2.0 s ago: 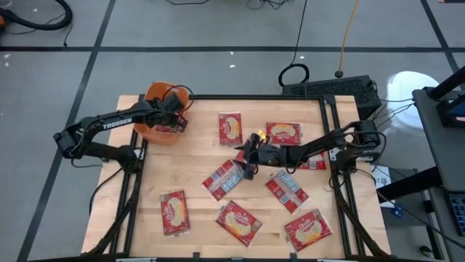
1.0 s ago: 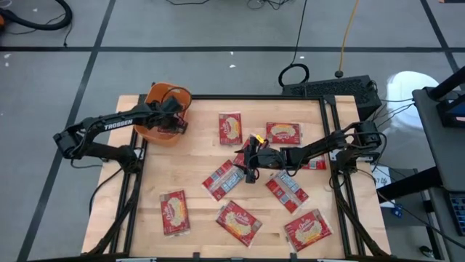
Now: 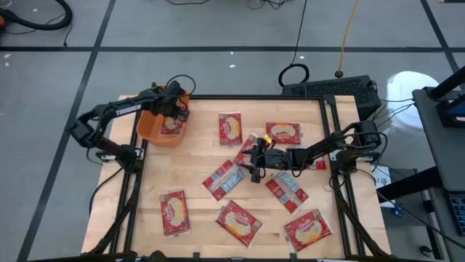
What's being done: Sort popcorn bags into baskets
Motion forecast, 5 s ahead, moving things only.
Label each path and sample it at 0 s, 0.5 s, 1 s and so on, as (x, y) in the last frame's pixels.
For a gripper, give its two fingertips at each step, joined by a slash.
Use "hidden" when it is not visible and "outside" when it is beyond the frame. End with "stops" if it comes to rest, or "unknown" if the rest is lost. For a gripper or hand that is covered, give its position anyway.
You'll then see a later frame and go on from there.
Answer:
robot's left gripper: (170, 111)/(174, 113) (165, 109)/(174, 112) (168, 107)/(176, 109) (165, 107)/(174, 109) (168, 110)/(176, 112) (169, 112)/(178, 114) (174, 110)/(174, 110) (164, 113)/(168, 114) (158, 116)/(169, 120) (164, 120)/(171, 122) (169, 119)/(172, 120)
robot's right gripper: (238, 164)/(241, 153) (238, 158)/(240, 147) (236, 153)/(239, 143) (236, 161)/(238, 151) (236, 160)/(238, 149) (236, 169)/(236, 158) stops

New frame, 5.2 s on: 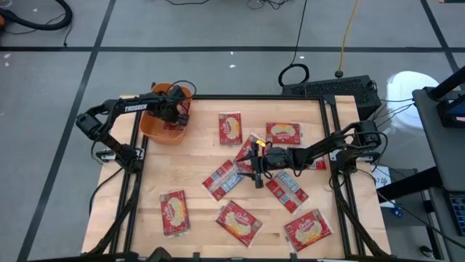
robot's left gripper: (172, 119)/(172, 119) (169, 111)/(169, 112) (166, 116)/(173, 118) (171, 102)/(179, 104) (172, 105)/(179, 106) (172, 105)/(177, 105) (177, 106)/(180, 106) (176, 103)/(176, 103) (171, 104)/(173, 104) (174, 98)/(180, 100) (191, 117)/(195, 122)
robot's right gripper: (237, 173)/(236, 162) (237, 173)/(236, 162) (236, 173)/(236, 161) (234, 156)/(237, 146) (234, 157)/(236, 147) (234, 163)/(235, 152) (234, 164)/(235, 152) (234, 164)/(235, 152) (234, 164)/(235, 152) (234, 164)/(236, 153) (218, 143)/(221, 134)

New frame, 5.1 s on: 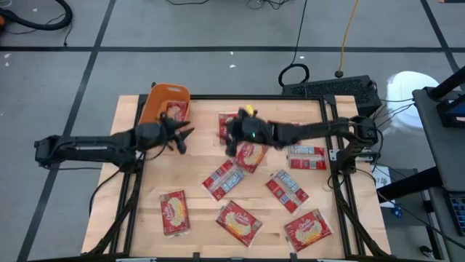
red popcorn bag: (230, 129) (230, 129) (230, 129) (230, 129) (230, 129) (228, 127) (225, 126) (224, 127) (223, 130) (226, 132) (232, 139)
robot's left gripper: (190, 123)/(194, 129) (190, 141)/(192, 147) (190, 142)/(191, 145) (189, 141)/(191, 144) (188, 138)/(190, 141) (190, 135)/(192, 138) (201, 136)/(205, 143) (213, 132)/(217, 142) (220, 136)/(220, 138) (223, 138)/(223, 139) (226, 147)/(226, 148)
robot's right gripper: (217, 134)/(220, 125) (208, 103)/(210, 99) (235, 139)/(236, 133) (227, 146)/(228, 135) (233, 146)/(233, 138) (231, 141)/(232, 140) (227, 133)/(227, 133) (226, 136)/(226, 136) (225, 141)/(225, 141) (237, 139)/(238, 132) (243, 152)/(245, 140)

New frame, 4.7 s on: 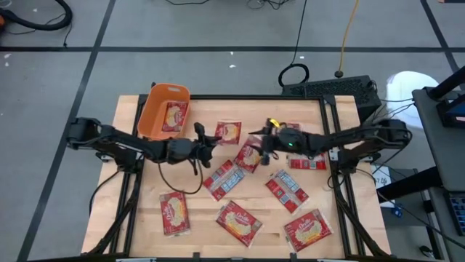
red popcorn bag: (228, 132) (235, 143) (233, 144) (237, 140) (242, 145) (244, 147) (245, 146) (247, 145) (235, 135) (214, 115) (204, 103)
robot's left gripper: (222, 139)/(223, 140) (227, 148)/(227, 150) (226, 143)/(227, 149) (220, 133)/(226, 148) (229, 138)/(231, 151) (227, 141)/(228, 150) (234, 140)/(234, 151) (234, 144)/(234, 145) (230, 140)/(231, 141) (203, 115)/(203, 115) (194, 99)/(194, 100)
robot's right gripper: (246, 144)/(248, 134) (238, 148)/(240, 140) (238, 144)/(238, 143) (243, 140)/(243, 139) (246, 144)/(246, 144) (246, 145)/(246, 145) (247, 146)/(247, 146) (247, 143)/(247, 142) (252, 138)/(255, 126) (256, 149)/(258, 136) (261, 149)/(263, 136)

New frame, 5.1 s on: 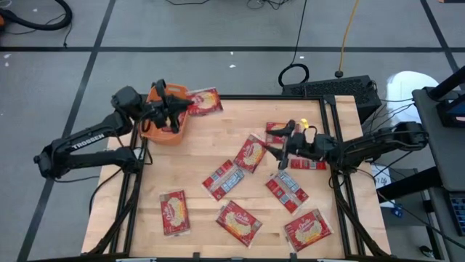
red popcorn bag: (203, 102) (211, 130) (212, 137) (213, 139) (214, 136) (215, 137) (215, 139) (215, 138) (216, 136) (213, 135) (208, 134)
robot's left gripper: (194, 103)/(194, 104) (201, 128)/(201, 130) (203, 137)/(203, 138) (204, 138)/(204, 139) (205, 130)/(205, 134) (191, 105)/(194, 121) (204, 131)/(204, 138) (209, 132)/(209, 136) (210, 135)/(210, 140) (211, 133)/(211, 137) (209, 133)/(209, 133)
robot's right gripper: (262, 144)/(265, 131) (252, 130)/(251, 125) (226, 132)/(223, 130) (221, 135)/(218, 134) (221, 131)/(221, 131) (226, 127)/(226, 127) (221, 136)/(221, 136) (221, 135)/(221, 135) (221, 133)/(221, 132) (221, 131)/(221, 131) (221, 133)/(221, 128)

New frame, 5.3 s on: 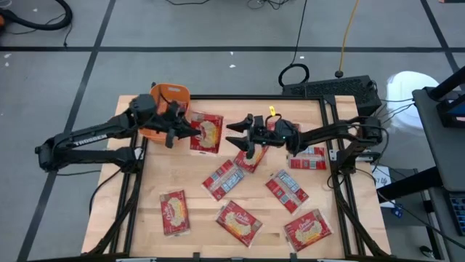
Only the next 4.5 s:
red popcorn bag: (206, 133) (191, 124) (177, 114) (168, 109) (170, 114) (170, 119) stops
robot's left gripper: (201, 131)/(200, 132) (182, 107)/(182, 107) (170, 105)/(170, 106) (166, 106)/(167, 107) (169, 113)/(171, 114) (170, 111)/(172, 112) (163, 104)/(170, 107) (189, 113)/(192, 119) (209, 148)/(211, 155) (217, 174)/(219, 181)
robot's right gripper: (226, 136)/(227, 126) (257, 151)/(256, 138) (267, 170)/(265, 156) (270, 180)/(266, 165) (269, 178)/(266, 164) (269, 178)/(265, 164) (268, 174)/(265, 160) (265, 165)/(265, 153) (251, 174)/(255, 161) (237, 187)/(240, 173)

